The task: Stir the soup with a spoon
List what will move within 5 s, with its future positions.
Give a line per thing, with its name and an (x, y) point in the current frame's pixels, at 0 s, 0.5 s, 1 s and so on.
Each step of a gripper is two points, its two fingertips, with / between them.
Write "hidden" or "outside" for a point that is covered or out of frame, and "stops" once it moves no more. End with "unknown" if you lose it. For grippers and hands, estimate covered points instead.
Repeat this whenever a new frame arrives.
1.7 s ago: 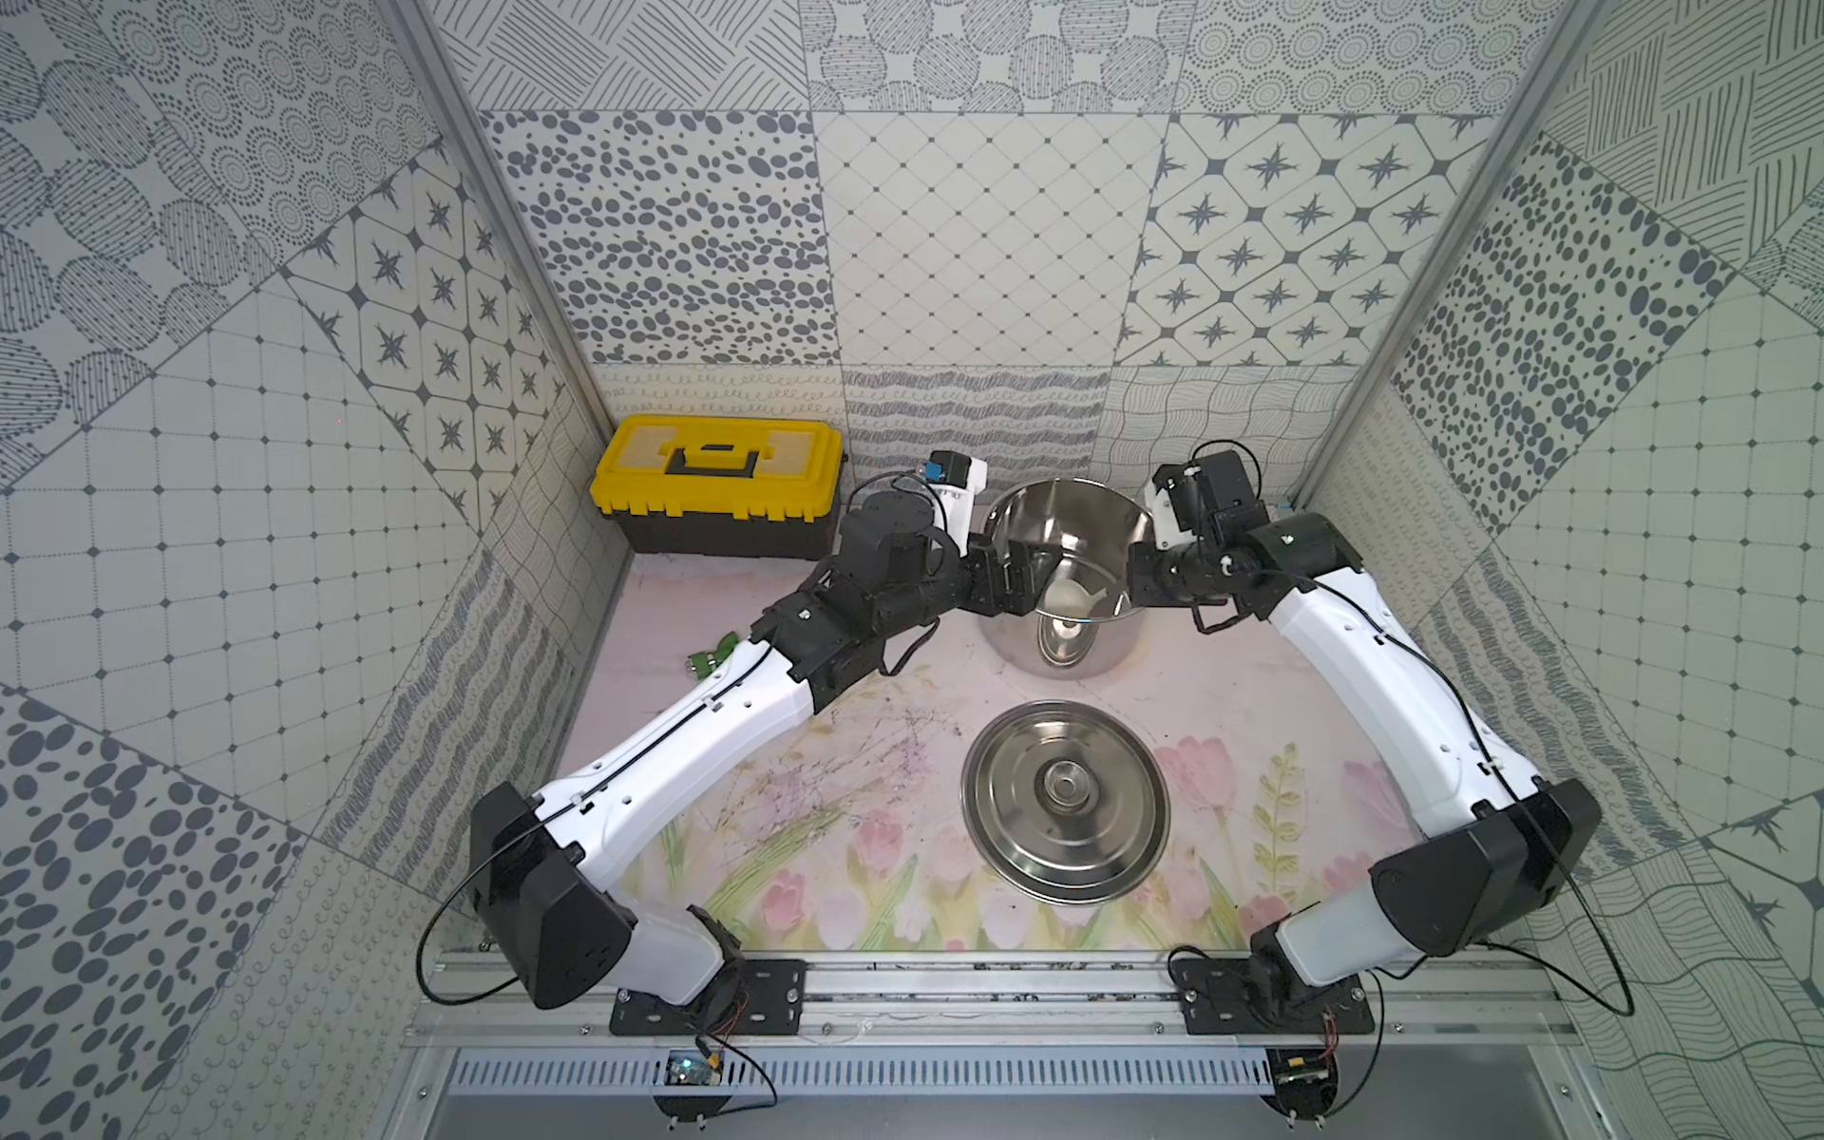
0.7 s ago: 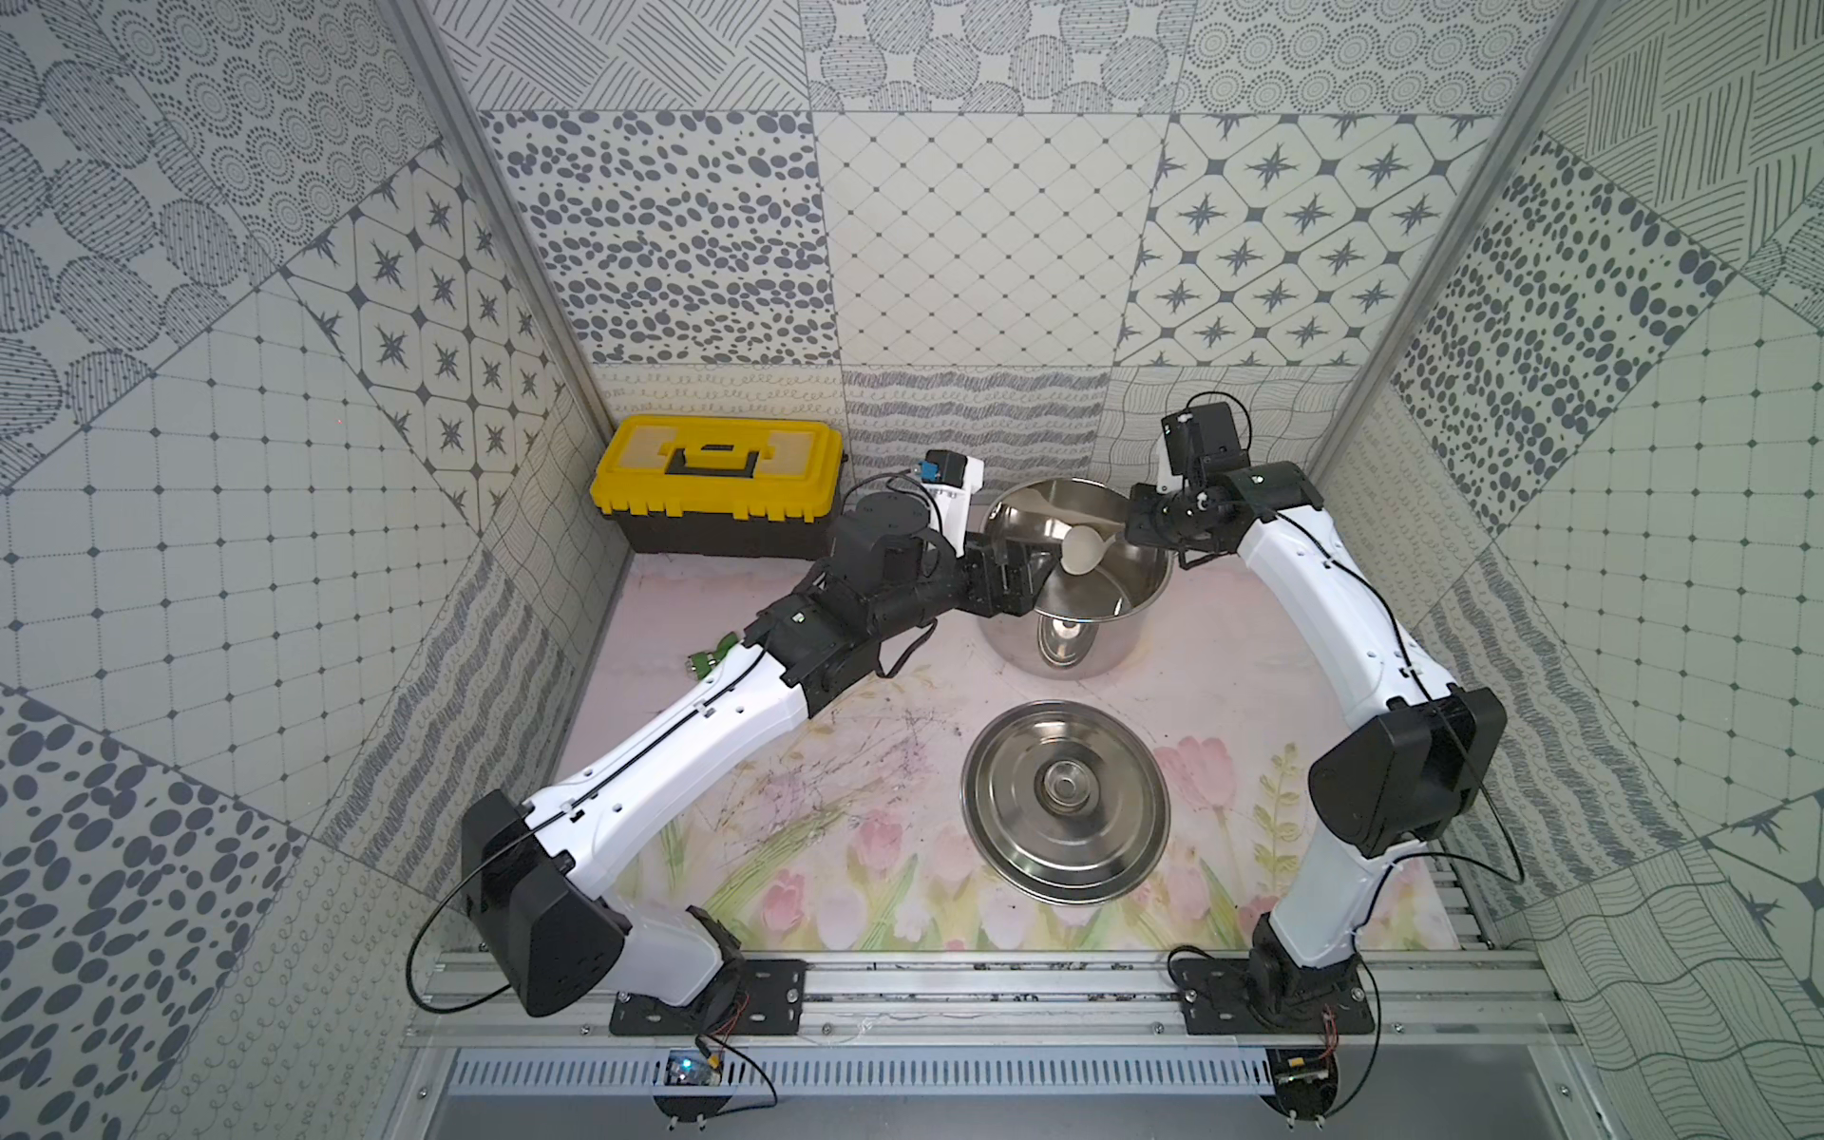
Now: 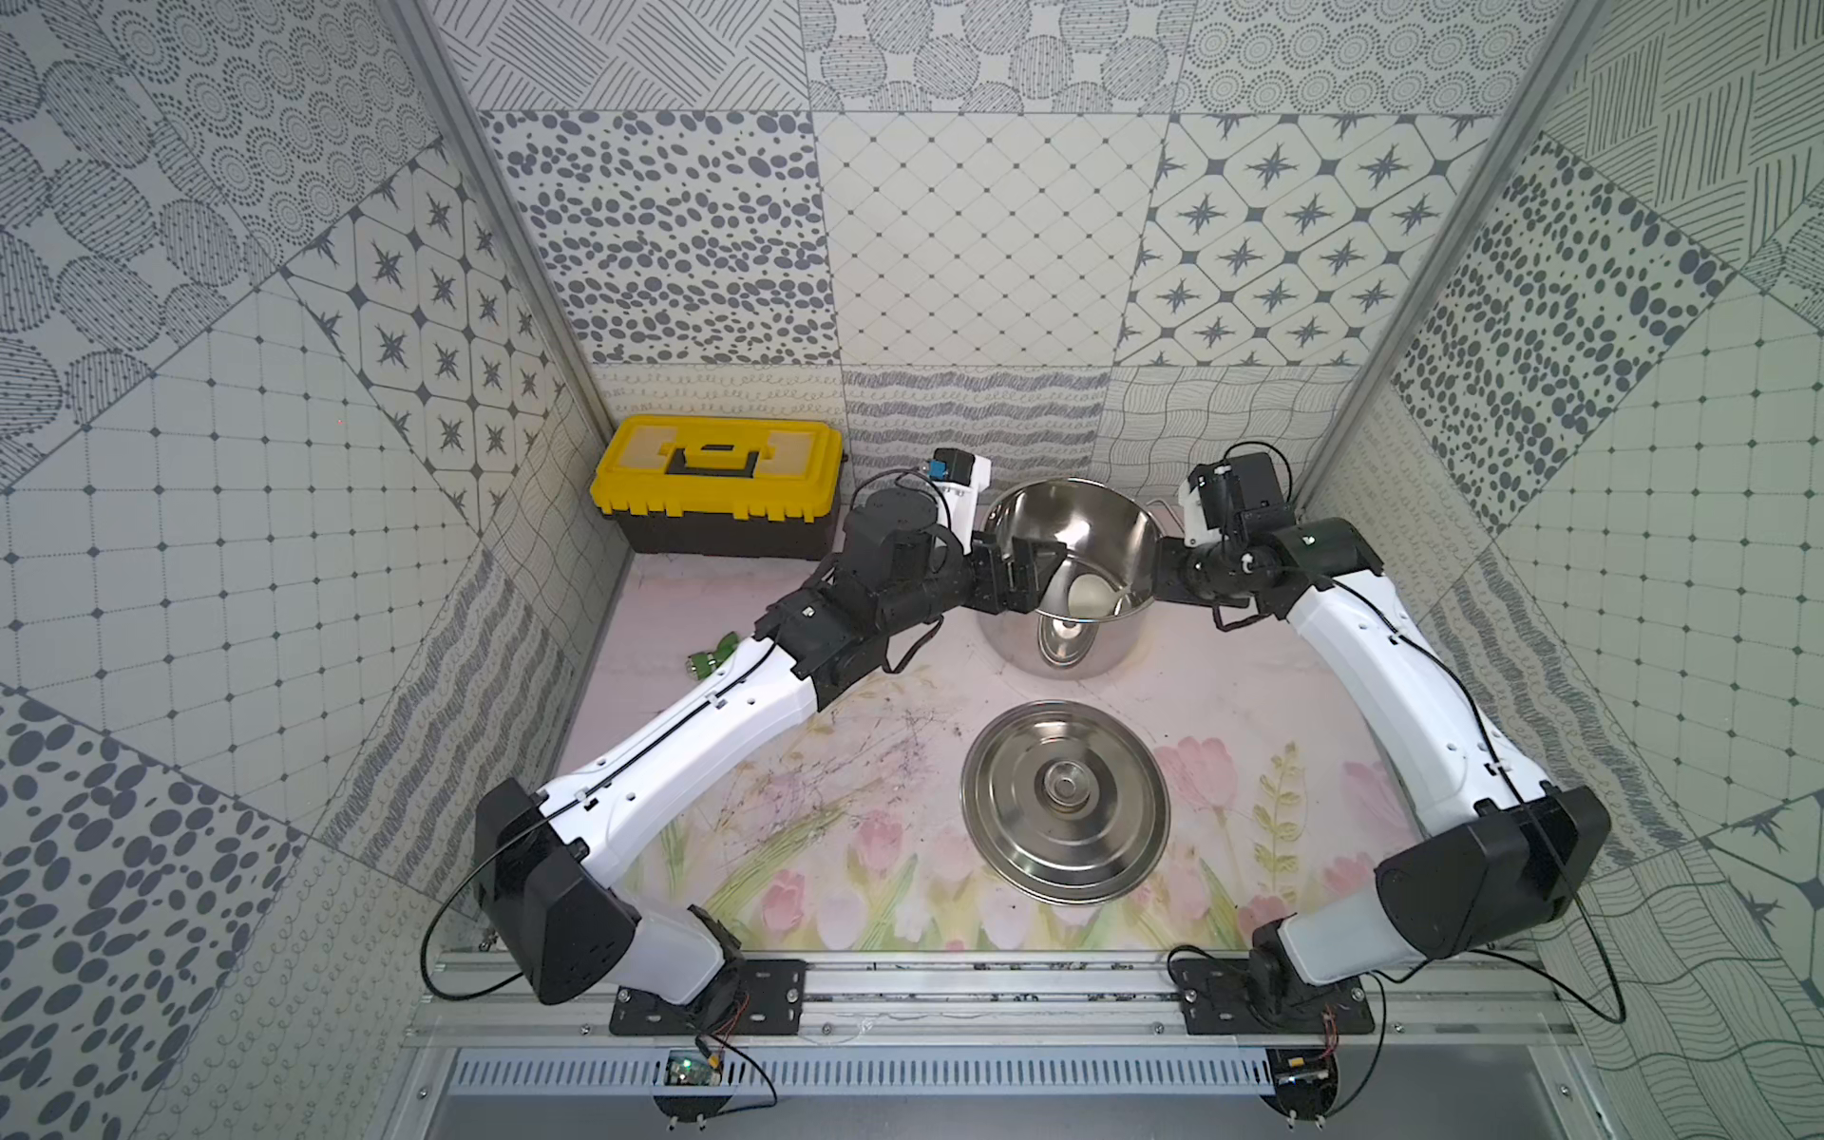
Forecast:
cream spoon with grey handle: (1120, 587) (1111, 572) (1101, 556) (1107, 578) (1078, 588) (1075, 555) (1110, 572) (1088, 588) (1083, 582) (1107, 573) (1087, 593)
robot's right gripper: (1154, 578)/(1165, 580) (1094, 575)/(1105, 576) (1103, 530)/(1113, 531) (1143, 565)/(1155, 565) (1098, 581)/(1109, 581) (1104, 530)/(1115, 531) (1152, 558)/(1164, 558) (1110, 594)/(1121, 594) (1094, 549)/(1104, 550) (1135, 553)/(1146, 553) (1126, 593)/(1138, 593)

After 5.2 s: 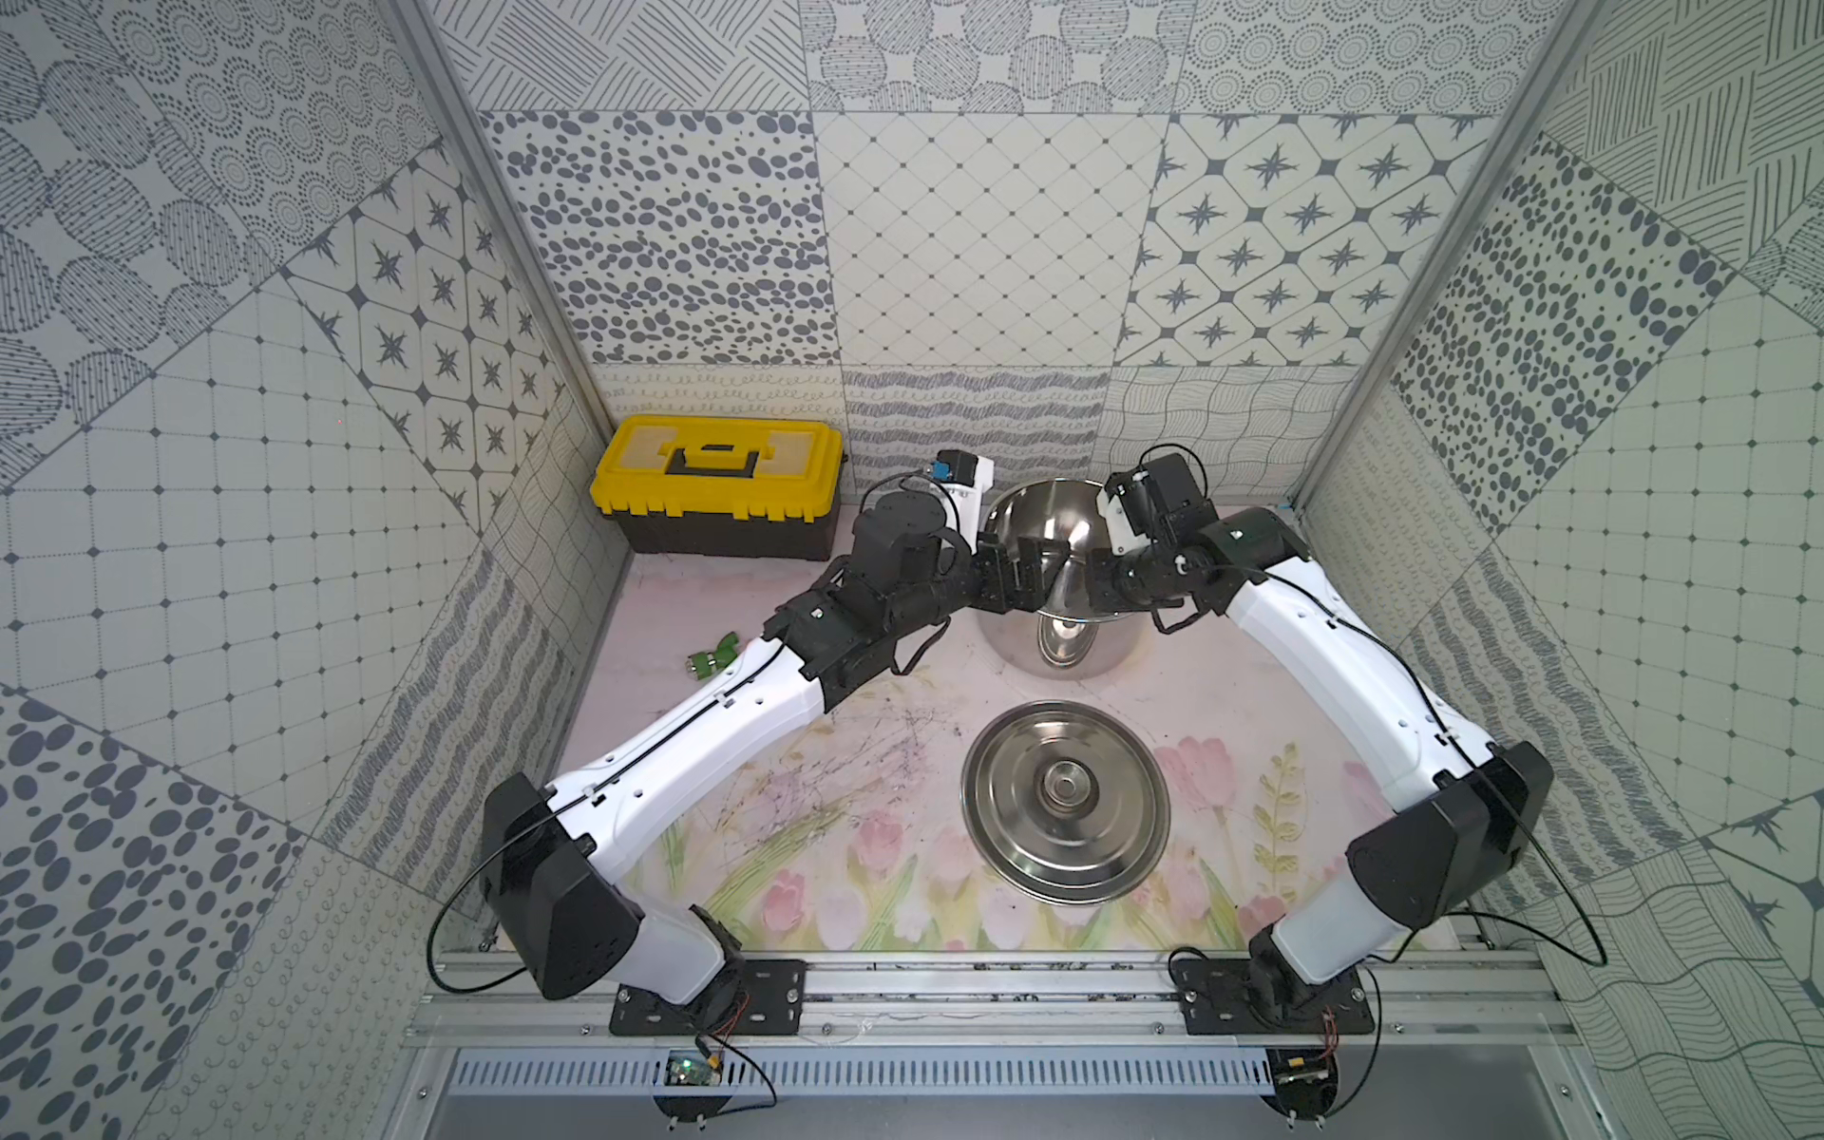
cream spoon with grey handle: (1066, 596) (1066, 559) (1100, 580) (1097, 601) (1076, 571) (1113, 564) (1089, 597) (1051, 571) (1092, 582) (1097, 598) (1052, 581)
robot's right gripper: (1092, 589)/(1103, 589) (1093, 532)/(1104, 532) (1146, 558)/(1158, 558) (1127, 595)/(1138, 595) (1090, 551)/(1101, 551) (1141, 548)/(1152, 548) (1121, 594)/(1132, 593) (1072, 545)/(1082, 545) (1128, 547)/(1140, 547) (1129, 601)/(1140, 601) (1077, 569)/(1088, 568)

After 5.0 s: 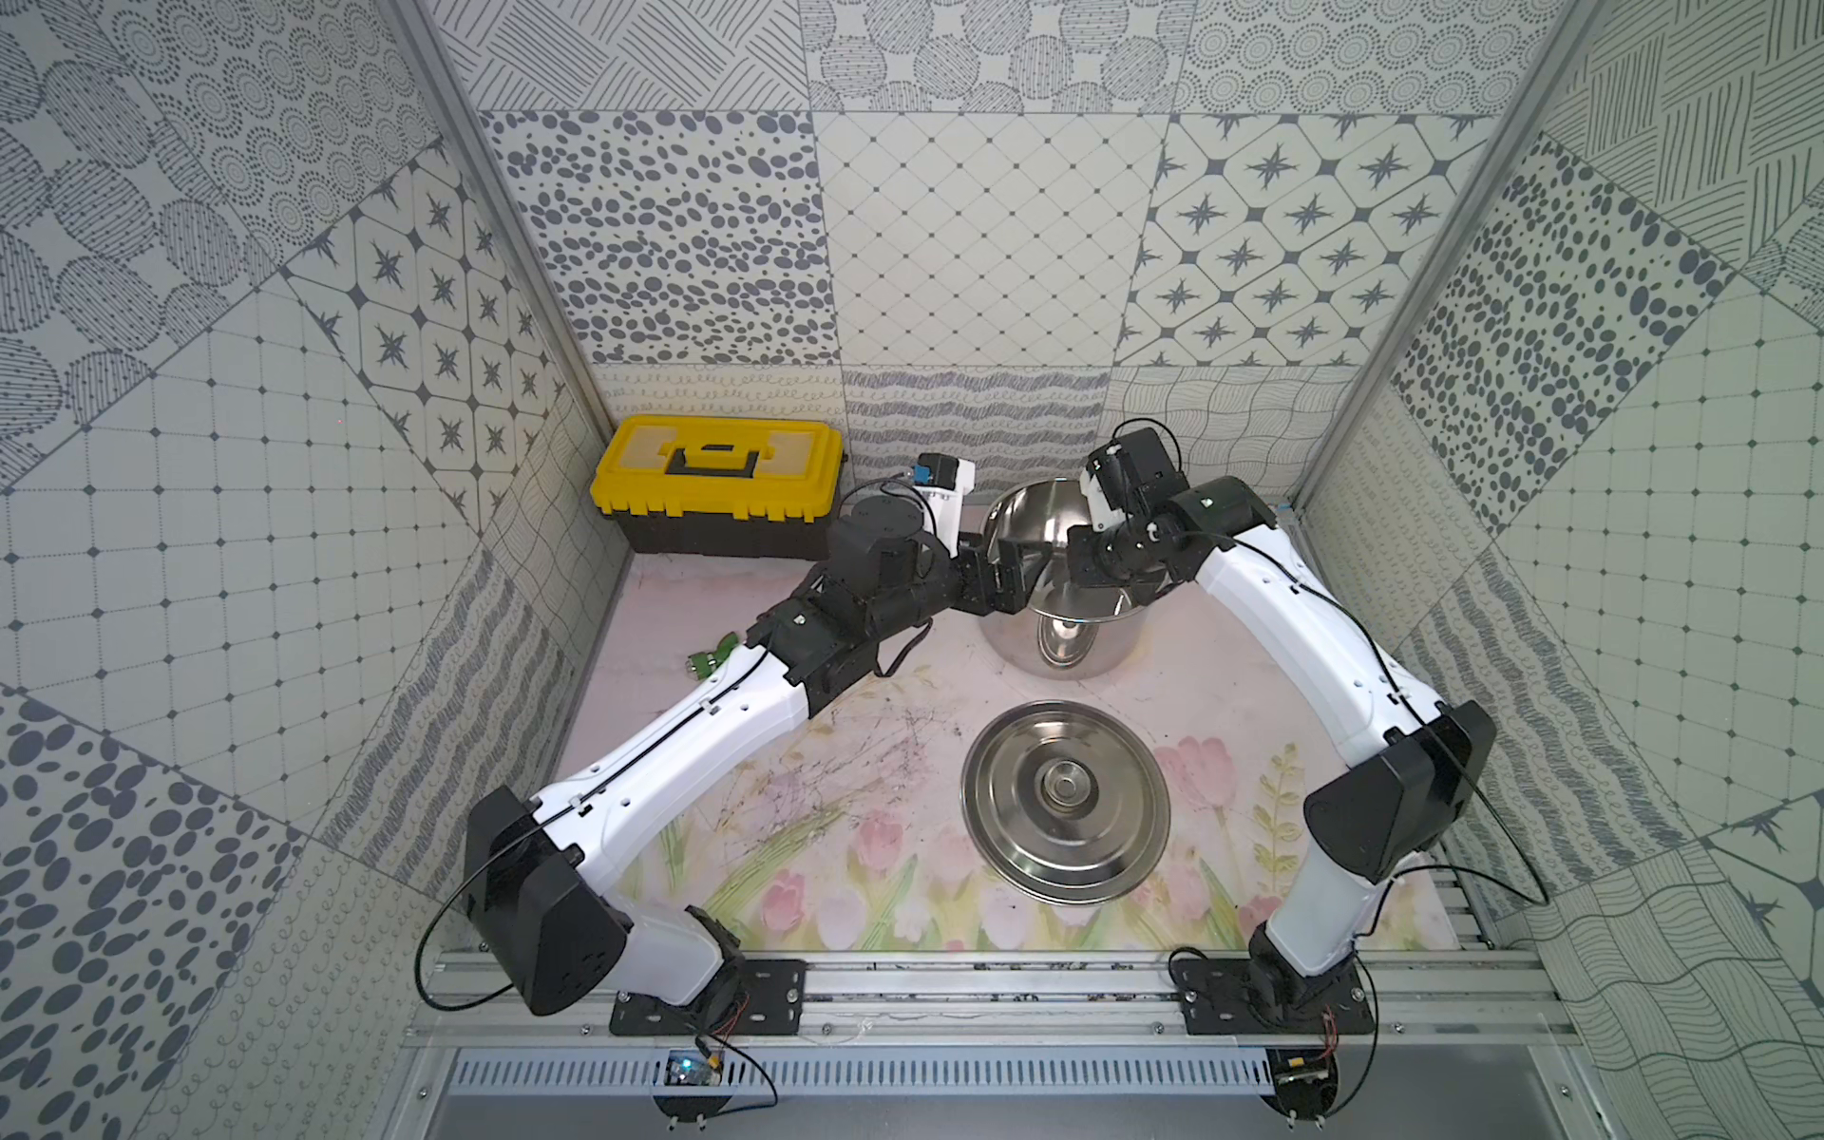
cream spoon with grey handle: (1052, 581) (1086, 561) (1089, 588) (1087, 565) (1104, 568) (1077, 588) (1064, 558) (1110, 571) (1104, 589) (1055, 574) (1086, 568)
robot's right gripper: (1077, 569)/(1088, 568) (1115, 541)/(1126, 541) (1114, 578)/(1125, 578) (1084, 543)/(1095, 543) (1140, 555)/(1151, 555) (1103, 589)/(1114, 588) (1087, 523)/(1098, 523) (1149, 540)/(1161, 539) (1134, 593)/(1145, 593) (1058, 553)/(1068, 552) (1109, 513)/(1120, 513)

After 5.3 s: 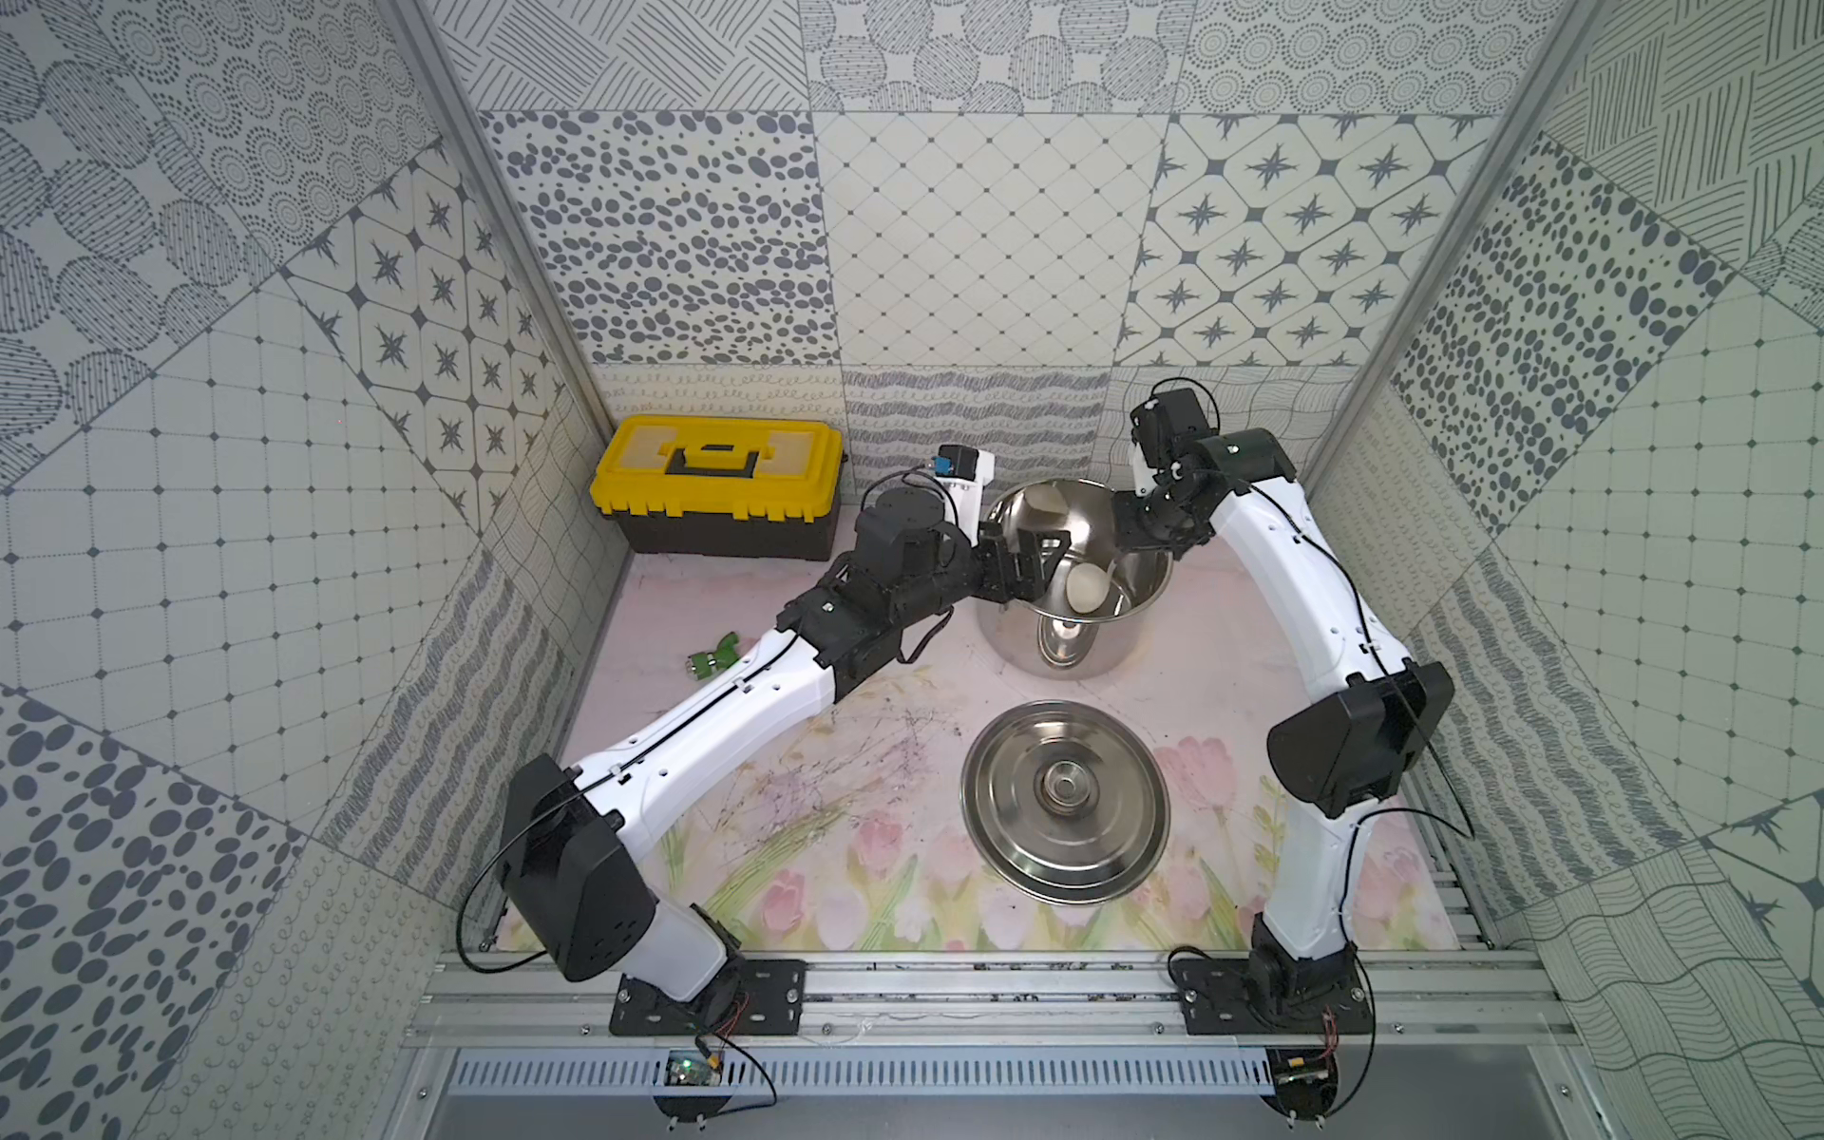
robot's right gripper: (1129, 539)/(1140, 539) (1089, 563)/(1100, 563) (1094, 518)/(1105, 519) (1136, 560)/(1148, 560) (1084, 552)/(1095, 552) (1123, 530)/(1134, 530) (1132, 569)/(1143, 570) (1088, 516)/(1099, 516) (1141, 544)/(1153, 544) (1087, 575)/(1098, 575) (1085, 515)/(1096, 515)

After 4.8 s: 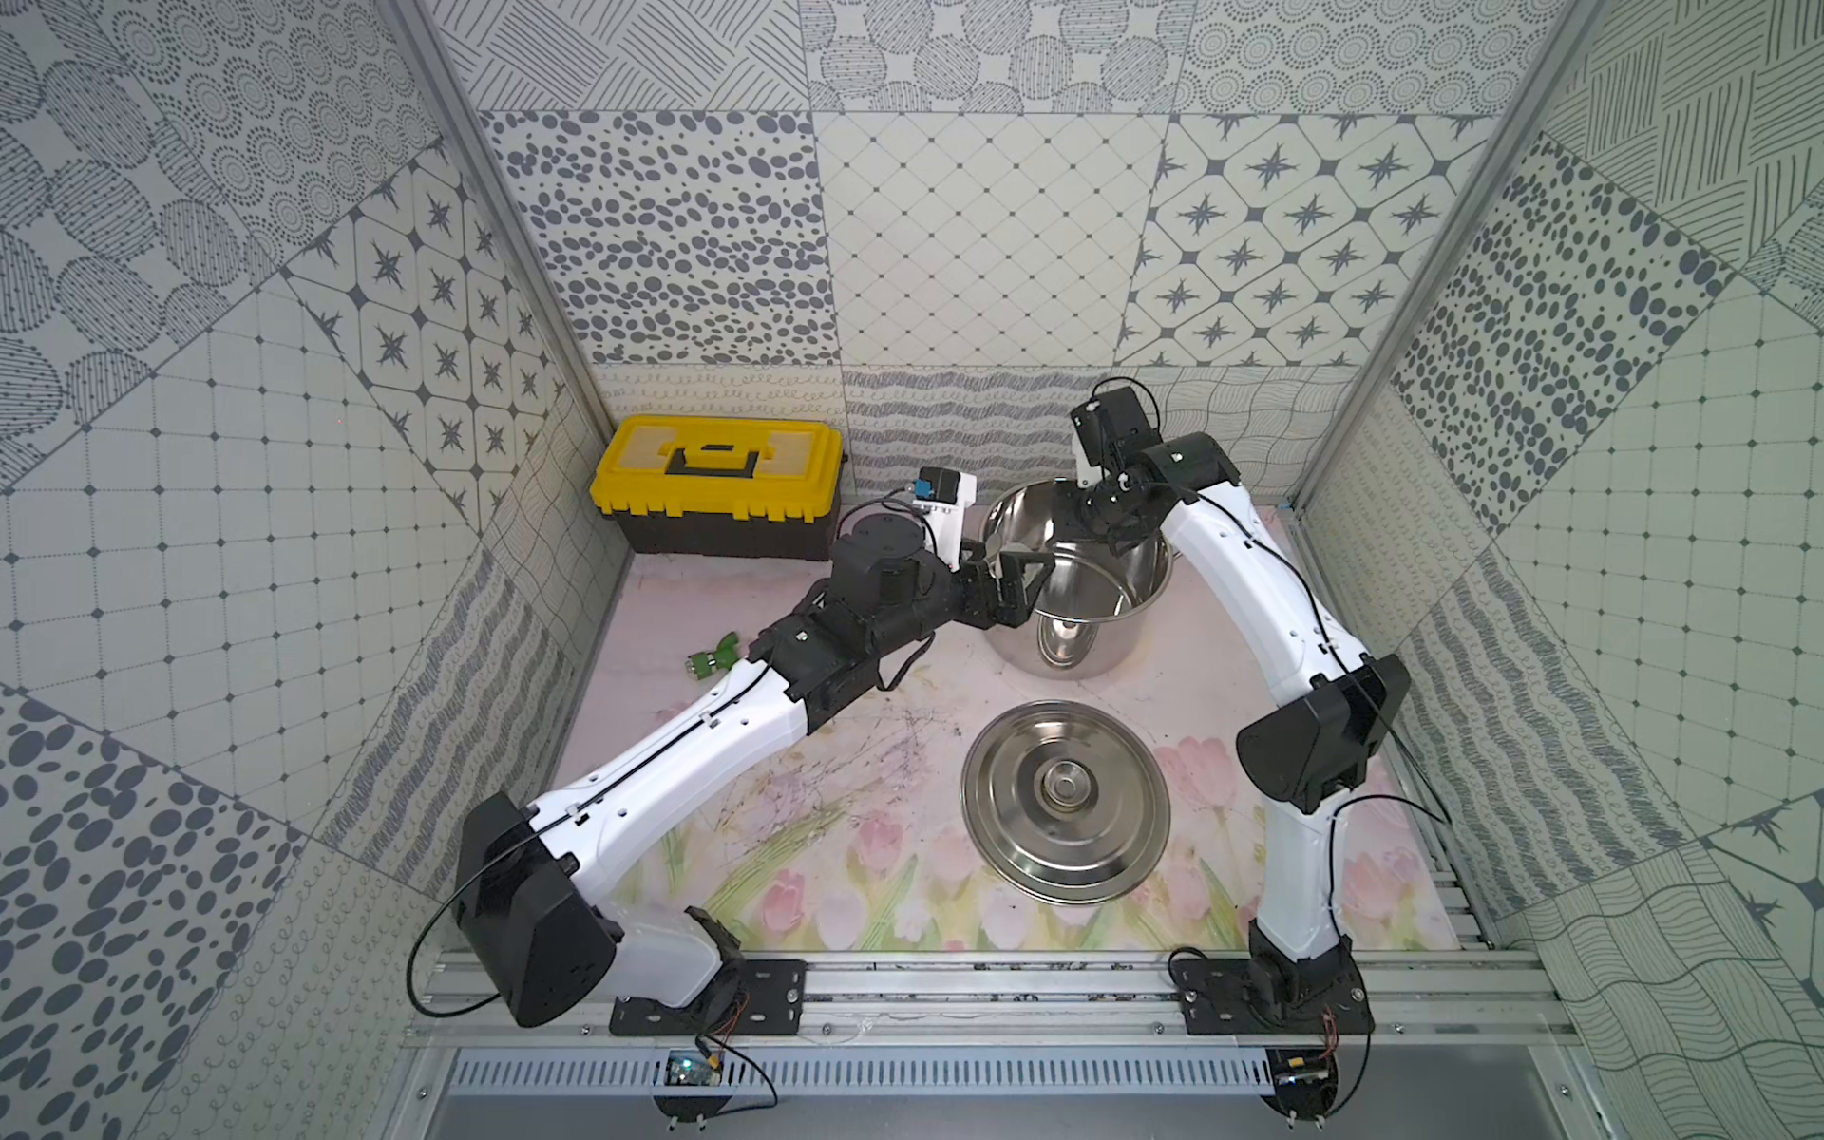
cream spoon with grey handle: (1052, 553) (1094, 561) (1070, 568) (1090, 538) (1207, 491) (1243, 536) (1228, 567) (1221, 592) (1215, 613) stops
robot's left gripper: (985, 541)/(1049, 555) (978, 541)/(1043, 555) (980, 544)/(1046, 558) (981, 533)/(1047, 547) (989, 519)/(1056, 532) (985, 518)/(1052, 530) (980, 523)/(1047, 535) (978, 529)/(1045, 540) (945, 543)/(1016, 556) (834, 621)/(906, 630) (746, 682)/(814, 679)
robot's right gripper: (1066, 526)/(1077, 526) (1120, 538)/(1131, 538) (1096, 577)/(1107, 577) (1123, 518)/(1134, 520) (1276, 509)/(1287, 514) (1298, 584)/(1299, 594) (1266, 609)/(1266, 618) (1250, 627)/(1253, 689) (1271, 661)/(1305, 725) (1206, 614)/(1280, 630) (1174, 640)/(1242, 647)

